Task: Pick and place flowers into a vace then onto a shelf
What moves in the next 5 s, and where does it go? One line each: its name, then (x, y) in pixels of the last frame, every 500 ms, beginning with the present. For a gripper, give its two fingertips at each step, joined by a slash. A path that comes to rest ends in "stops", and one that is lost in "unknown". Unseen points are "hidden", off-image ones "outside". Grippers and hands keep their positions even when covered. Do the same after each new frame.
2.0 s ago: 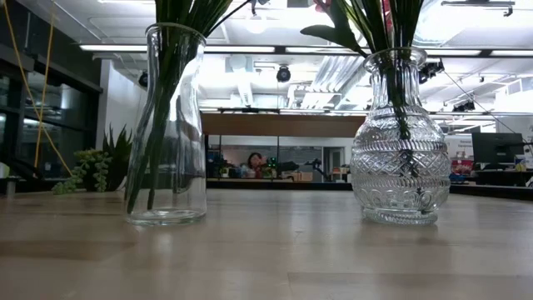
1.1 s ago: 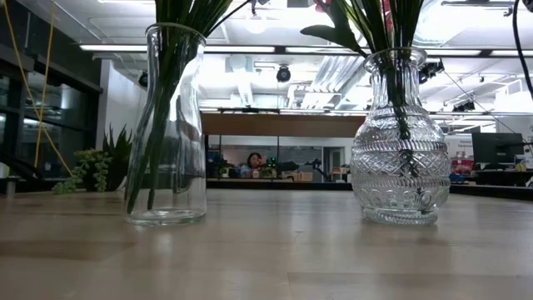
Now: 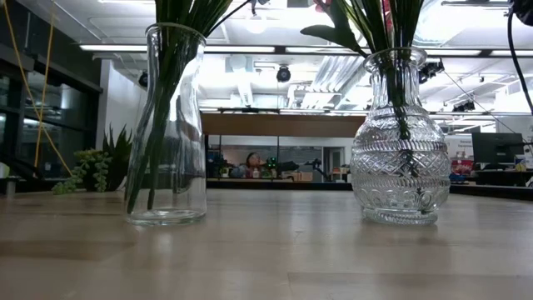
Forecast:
robot's left gripper: outside outside outside outside outside outside (95, 90)/(115, 77) (131, 81)/(153, 63) (144, 70)/(184, 31) (155, 60)/(203, 15) (166, 69)/(210, 42)

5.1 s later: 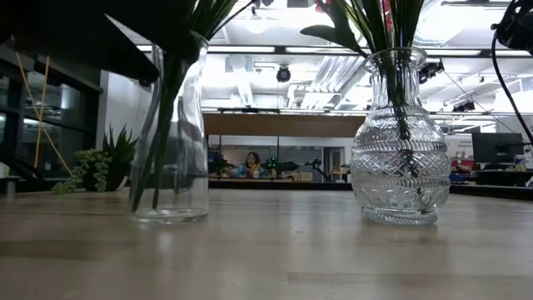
robot's left gripper: (168, 76)/(212, 52) (175, 73)/(220, 49) (186, 57)/(230, 30) (187, 52)/(230, 26) (184, 55)/(228, 28) (168, 53)/(214, 26) (145, 50)/(191, 20) (138, 52)/(182, 26) (163, 35)/(207, 4) (144, 55)/(208, 12) (145, 54)/(212, 8)

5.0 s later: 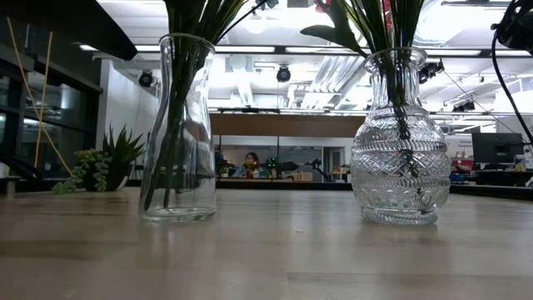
smooth clear glass vase holding blue flowers: (182, 127) (182, 127) (182, 127) (182, 127) (182, 127) (182, 127) (177, 128) (164, 128) (152, 128) (152, 100) (154, 65)
robot's left gripper: (145, 54)/(212, 8) (162, 61)/(224, 35) (159, 67)/(218, 53) (155, 97)/(218, 83) (176, 93)/(239, 76) (182, 95)/(246, 79) (186, 102)/(237, 92) (191, 103)/(226, 96) (178, 103)/(213, 96) (141, 98)/(176, 92) (149, 66)/(183, 55)

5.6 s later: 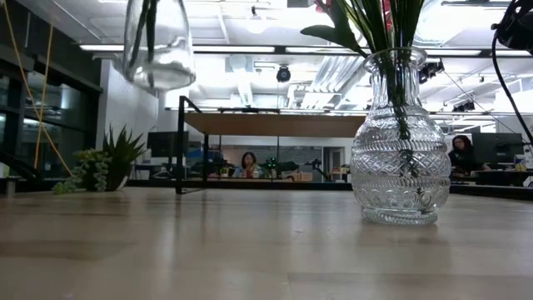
smooth clear glass vase holding blue flowers: (157, 23) (187, 7) (209, 2) (206, 3) (224, 7) (255, 36) (259, 58) (251, 67) (238, 77) (232, 80) (228, 82)
robot's left gripper: outside outside outside outside outside (251, 29)/(267, 26) (258, 47)/(273, 45) (256, 66)/(271, 65) (236, 66)/(251, 62) (230, 70)/(244, 66) (227, 77)/(243, 74)

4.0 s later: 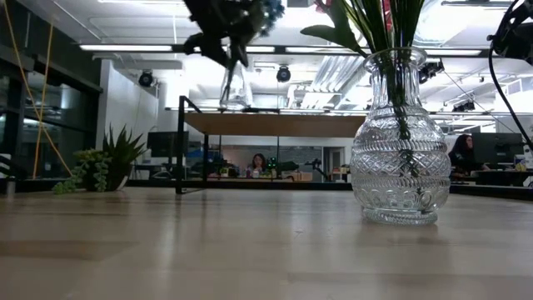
smooth clear glass vase holding blue flowers: (238, 77) (232, 80) (228, 82) (231, 82) (228, 83) (229, 83) (229, 83) (229, 83) (229, 83) (229, 83) (235, 84)
robot's left gripper: (236, 66)/(251, 62) (230, 70)/(244, 66) (227, 77)/(243, 74) (229, 84)/(245, 80) (227, 87)/(245, 82) (227, 87)/(246, 82) (227, 87)/(246, 82) (225, 87)/(248, 81) (221, 87)/(250, 80) (221, 72)/(249, 62) (226, 63)/(254, 53)

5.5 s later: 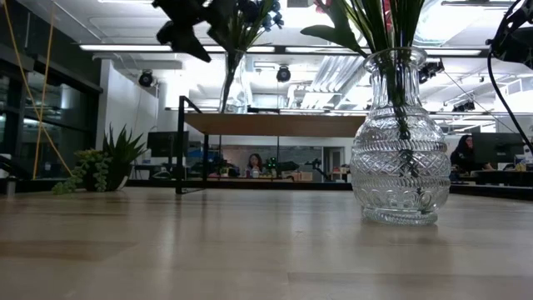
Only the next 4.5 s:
robot's left gripper: (213, 59)/(240, 51) (187, 42)/(211, 26) (177, 2)/outside outside outside outside outside outside outside outside
robot's right gripper: outside outside outside outside outside outside/(522, 55) (496, 68)/(478, 87) (458, 71)/(430, 108) (447, 63)/(419, 107) (432, 59)/(409, 103)

